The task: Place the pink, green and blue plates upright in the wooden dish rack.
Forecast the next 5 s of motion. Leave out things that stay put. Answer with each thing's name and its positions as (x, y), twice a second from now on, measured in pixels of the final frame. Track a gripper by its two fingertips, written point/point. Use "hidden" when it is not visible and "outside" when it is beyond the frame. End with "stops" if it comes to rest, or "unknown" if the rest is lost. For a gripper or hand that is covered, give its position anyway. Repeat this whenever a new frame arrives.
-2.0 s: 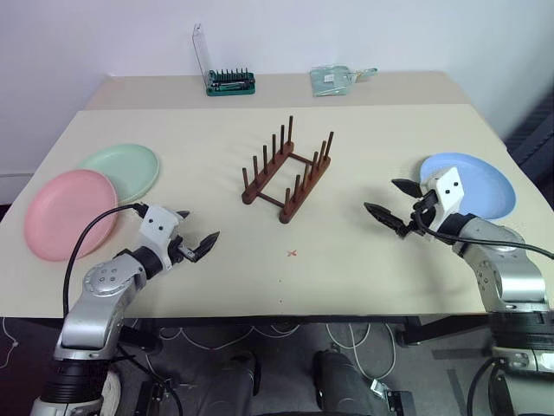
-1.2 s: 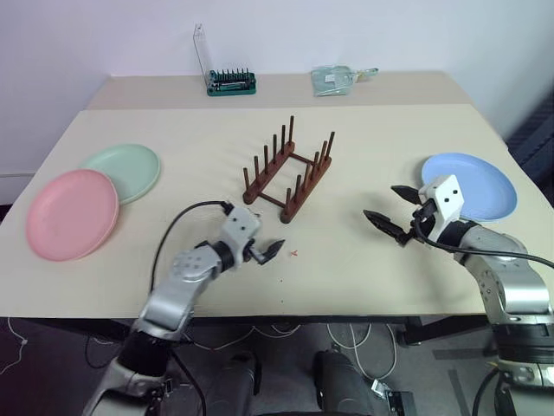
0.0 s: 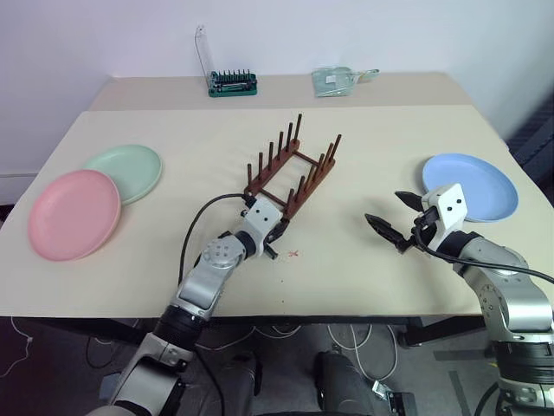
wooden dish rack: (293, 172) (317, 213) (321, 211) (320, 209) (322, 200) (318, 188) stops
pink plate: (71, 216) (71, 216) (71, 216) (71, 216) (71, 216) (71, 216) (71, 216) (71, 216) (71, 216) (71, 216) (85, 210)
left gripper: (281, 217)/(289, 220) (279, 248)/(284, 261) (285, 249)/(290, 260) (289, 251)/(294, 260) (287, 237)/(291, 245) (269, 217)/(275, 223) (231, 207)/(244, 212) (72, 171)/(119, 170) (42, 240)/(45, 257) (45, 251)/(49, 257) (48, 239)/(51, 244)
right gripper: (364, 214)/(395, 192) (367, 225)/(396, 203) (368, 231)/(388, 214) (368, 235)/(377, 226) (365, 231)/(368, 226) (360, 220)/(364, 216) (359, 219)/(362, 216) (349, 211)/(351, 206) (337, 214)/(340, 210) (338, 218)/(342, 214) (339, 218)/(343, 215)

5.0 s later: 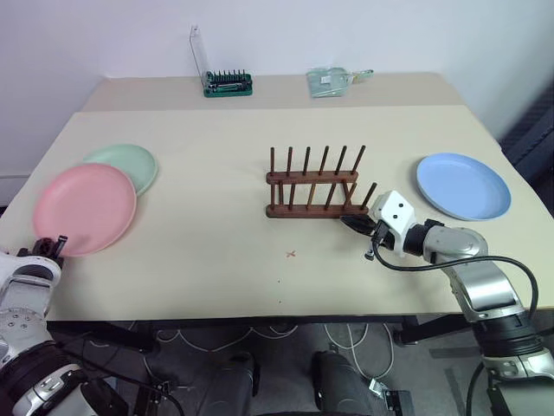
pink plate: (85, 210) (194, 100) (284, 84) (288, 84) (333, 77) (356, 91) (371, 127) (367, 141) (362, 156) stops
green plate: (114, 175) (106, 177) (106, 177) (106, 177) (106, 177) (106, 177) (106, 177) (106, 177) (106, 177) (125, 155) (155, 118)
left gripper: (48, 239)/(51, 244) (140, 99)/(145, 105) (229, 73)/(232, 80) (235, 75)/(238, 82) (193, 74)/(228, 70) (214, 126)/(243, 143) (248, 159)/(272, 180) (179, 150)/(210, 157) (111, 142)/(148, 134) (79, 148)/(106, 134) (106, 119)/(119, 117)
right gripper: (339, 218)/(343, 215) (287, 192)/(299, 145) (272, 172)/(277, 127) (287, 146)/(283, 136) (321, 127)/(322, 119) (348, 113)/(359, 108) (361, 127)/(369, 122) (332, 124)/(348, 103) (303, 122)/(327, 84) (279, 142)/(300, 105) (272, 154)/(291, 117)

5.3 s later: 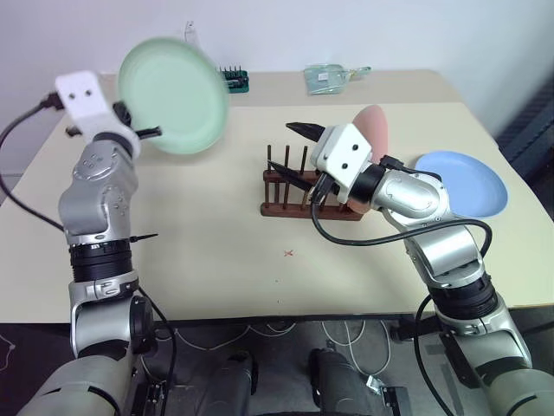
green plate: (173, 95) (244, 76) (300, 65) (310, 55) (311, 87) (318, 130) (318, 149) (317, 158) stops
blue plate: (464, 185) (464, 185) (464, 185) (464, 185) (464, 185) (464, 185) (464, 185) (464, 185) (466, 184) (474, 180) hidden
left gripper: (122, 102)/(126, 107) (187, 73)/(190, 78) (238, 56)/(241, 60) (169, 71)/(202, 72) (205, 139)/(232, 155) (240, 167)/(260, 189) (247, 172)/(267, 195) (254, 177)/(275, 200) (262, 179)/(281, 204) (266, 180)/(285, 206) (269, 182)/(287, 208)
right gripper: (267, 161)/(286, 125) (280, 153)/(291, 125) (292, 135)/(292, 123) (288, 107)/(297, 99) (297, 98)/(311, 96) (312, 116)/(321, 116) (308, 127)/(330, 118) (358, 131)/(394, 114) (435, 166)/(469, 149) (443, 190)/(457, 178) (454, 50)/(462, 47)

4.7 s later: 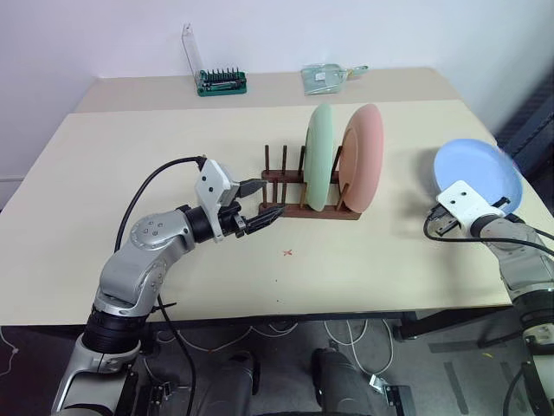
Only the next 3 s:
blue plate: (478, 178) hidden (274, 62) (273, 116) (271, 150) (269, 160) (270, 156)
left gripper: (267, 181)/(287, 206) (258, 180)/(276, 205) (209, 175)/(231, 194) (193, 181)/(215, 200) (198, 181)/(220, 201) (202, 183)/(224, 202) (205, 185)/(227, 204)
right gripper: (447, 199)/(452, 189) (418, 8)/(429, 8) (266, 53)/(282, 53) (262, 101)/(274, 101) (261, 111)/(274, 111) (263, 97)/(283, 93) (261, 81)/(288, 71)

